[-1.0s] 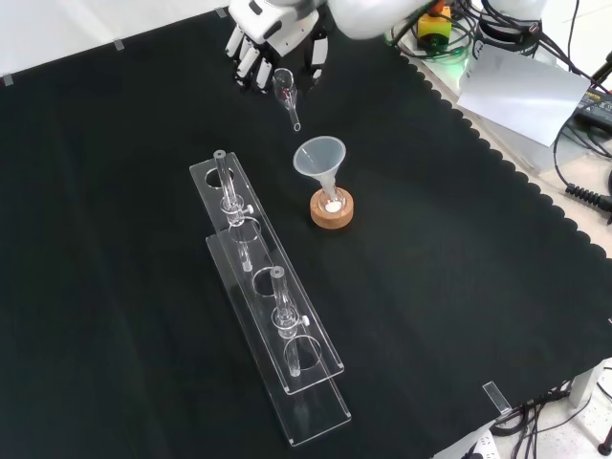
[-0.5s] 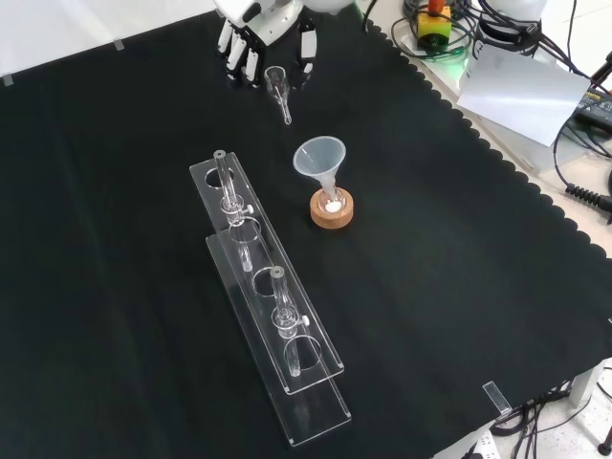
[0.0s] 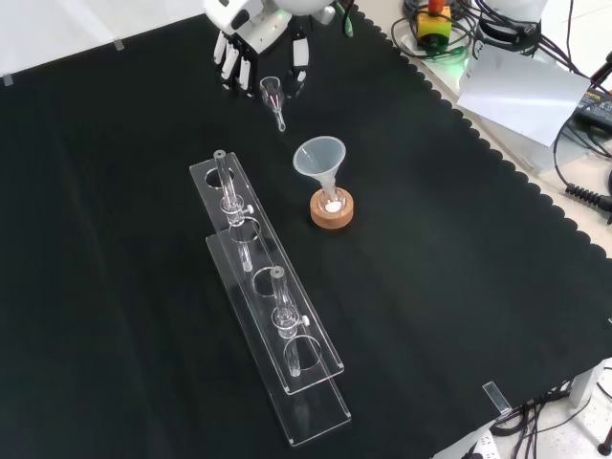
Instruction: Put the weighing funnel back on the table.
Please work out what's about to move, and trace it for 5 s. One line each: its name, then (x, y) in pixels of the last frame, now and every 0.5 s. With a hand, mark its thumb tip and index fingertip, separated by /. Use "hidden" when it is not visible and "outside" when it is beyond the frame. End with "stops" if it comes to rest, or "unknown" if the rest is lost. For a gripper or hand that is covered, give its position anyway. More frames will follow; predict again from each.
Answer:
glass weighing funnel: (274, 99) (267, 117) (260, 132) (258, 145) (259, 159) (260, 165) (261, 175) (261, 178) stops
five-fingered robot hand: (290, 96)/(251, 97) (283, 113)/(245, 113) (276, 129)/(238, 129) (274, 141)/(237, 141) (274, 155)/(239, 155) (274, 162)/(239, 161) (275, 170)/(240, 171) (275, 173)/(241, 174) (276, 169)/(237, 169) (278, 160)/(230, 158) (280, 151)/(223, 147)

